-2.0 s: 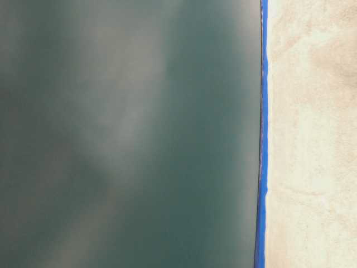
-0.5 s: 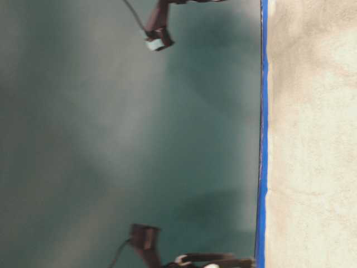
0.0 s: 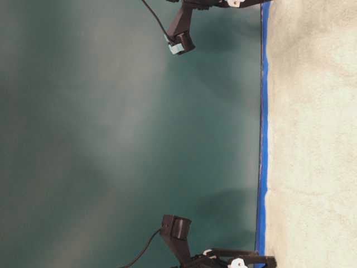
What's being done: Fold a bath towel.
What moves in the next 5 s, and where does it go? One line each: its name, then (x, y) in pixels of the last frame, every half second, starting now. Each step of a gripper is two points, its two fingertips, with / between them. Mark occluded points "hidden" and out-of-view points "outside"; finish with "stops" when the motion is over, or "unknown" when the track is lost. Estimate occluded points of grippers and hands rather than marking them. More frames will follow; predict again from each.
cream bath towel: (315, 134) (315, 134) (313, 135) (301, 134) (328, 134) (346, 121) (354, 73) hidden hidden hidden hidden
left gripper: (276, 261)/(258, 254) (274, 256)/(272, 251) (261, 264)/(259, 260) outside outside outside outside outside outside outside outside

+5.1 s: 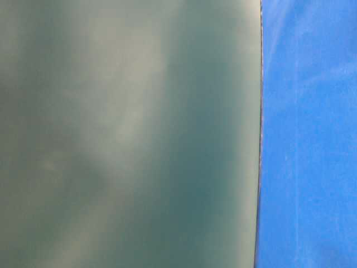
cream bath towel: hidden (356, 95) (318, 119) (262, 137) (222, 148) (190, 143) (208, 129) (259, 120) (309, 112) (313, 106) (313, 106)
right gripper: outside outside outside outside (112, 26)/(113, 22) outside outside outside (228, 83)/(229, 78) (223, 44)/(214, 41) outside

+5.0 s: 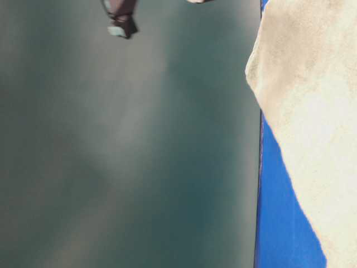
cream bath towel: (313, 106) (313, 106) (313, 106) (313, 108) (310, 113) (321, 140) (322, 142) stops
right gripper: outside outside outside outside (281, 44)/(280, 38) (355, 125)/(351, 118) (356, 146)/(355, 137) (298, 117)/(280, 95) (285, 83)/(274, 67) (273, 48)/(267, 40) (266, 25)/(263, 21)

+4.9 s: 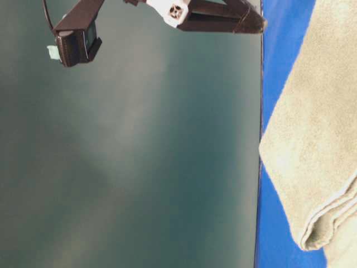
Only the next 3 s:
cream bath towel: (320, 142) (320, 142) (315, 154) (298, 149) (298, 130) (305, 132) (307, 134)
left gripper: outside outside (259, 257)/(251, 243) (262, 79)/(251, 66) (278, 44)/(258, 32) (256, 41)/(231, 31) (150, 126)/(136, 114)

